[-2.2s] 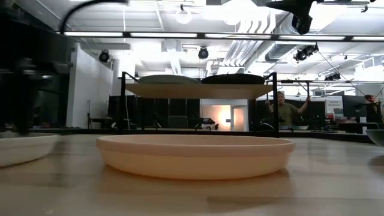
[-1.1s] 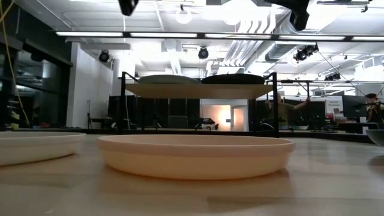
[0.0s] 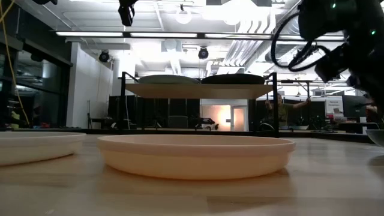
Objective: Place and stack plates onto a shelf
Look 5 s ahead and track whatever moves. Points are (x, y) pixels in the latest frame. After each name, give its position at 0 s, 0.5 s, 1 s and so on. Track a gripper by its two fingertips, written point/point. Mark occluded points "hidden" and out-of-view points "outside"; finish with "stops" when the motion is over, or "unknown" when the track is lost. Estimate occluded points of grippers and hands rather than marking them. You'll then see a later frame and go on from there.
dark teal plate: (378, 137) (376, 136) (371, 134) (330, 100) (254, 45) (232, 56) (231, 74) stops
robot's right gripper: outside outside outside (346, 84)/(346, 84) (264, 29)/(264, 29) (265, 53)/(265, 53) (257, 68)/(257, 68) (253, 53)/(259, 58) (273, 14)/(276, 24) outside/(263, 7) outside

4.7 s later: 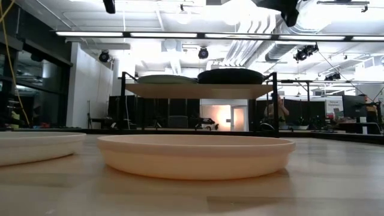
cream plate: (27, 148) (27, 148) (27, 148) (33, 147) (61, 129) (96, 83) (117, 49) (139, 9) (165, 39) (170, 66) (166, 71)
peach plate: (196, 156) (196, 156) (196, 156) (200, 156) (216, 156) stops
robot's left gripper: outside (119, 33)/(117, 19) (60, 121)/(48, 118) (54, 147)/(46, 147) (83, 119)/(83, 119) (100, 89)/(100, 89) (111, 75)/(111, 75) (144, 9)/(144, 9) (150, 44)/(150, 44) (149, 71)/(149, 71) (147, 75)/(148, 74)
robot's right gripper: outside/(258, 4) outside outside outside/(258, 5) outside/(258, 7) stops

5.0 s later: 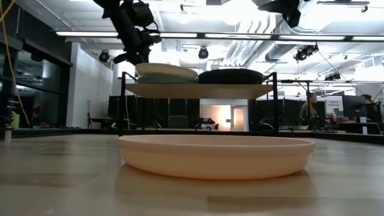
peach plate: (216, 156) (216, 156) (216, 156) (216, 156) (216, 156) (216, 156) (216, 156) (216, 156) (216, 156) (241, 151) (273, 144)
robot's left gripper: (147, 75)/(148, 74) (151, 63)/(156, 61) outside outside outside outside outside stops
robot's right gripper: outside/(259, 9) outside/(259, 9) outside/(258, 5) outside/(257, 6) outside/(256, 3) outside outside/(245, 22) (274, 94)/(287, 111) (263, 134)/(279, 138) (271, 151)/(281, 152) (283, 134)/(283, 134)

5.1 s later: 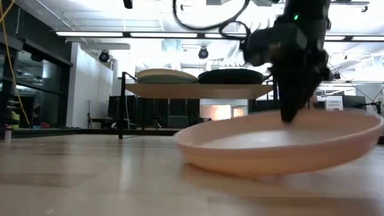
peach plate: (280, 143) (275, 74) (271, 5) (231, 23) (192, 41) (173, 53) (168, 60) (166, 62) (166, 62) (166, 69) (166, 73)
robot's right gripper: (287, 120)/(287, 120) (324, 75)/(324, 75) (291, 29)/(291, 29) (248, 27)/(248, 27) (223, 49)/(223, 49) (194, 68)/(194, 68) (193, 70)/(193, 70) (193, 70)/(193, 70) (193, 70)/(193, 70) (193, 68)/(197, 72) (202, 42)/(206, 46)

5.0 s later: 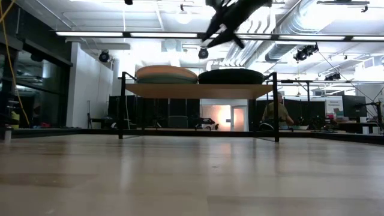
magenta plate: hidden hidden hidden hidden hidden hidden hidden (373, 152) (363, 151) stops
robot's right gripper: (202, 42)/(206, 46) (261, 3)/(263, 9) (261, 7)/(262, 14) outside/(259, 3) outside outside outside outside (343, 114)/(343, 114) (318, 47)/(318, 47) (339, 44)/(339, 44)

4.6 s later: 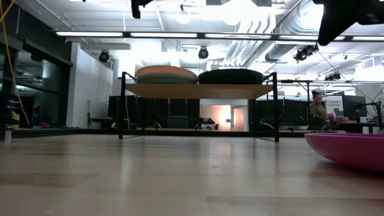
magenta plate: (360, 151) (360, 151) (360, 151) (360, 151) (360, 151) (360, 151) (360, 151) (358, 151) (302, 77) (250, 9) (234, 28)
robot's right gripper: (321, 44)/(321, 44) (348, 43)/(349, 43) outside outside outside outside outside outside (368, 103)/(368, 104) (273, 27)/(273, 27) (257, 27)/(257, 27)

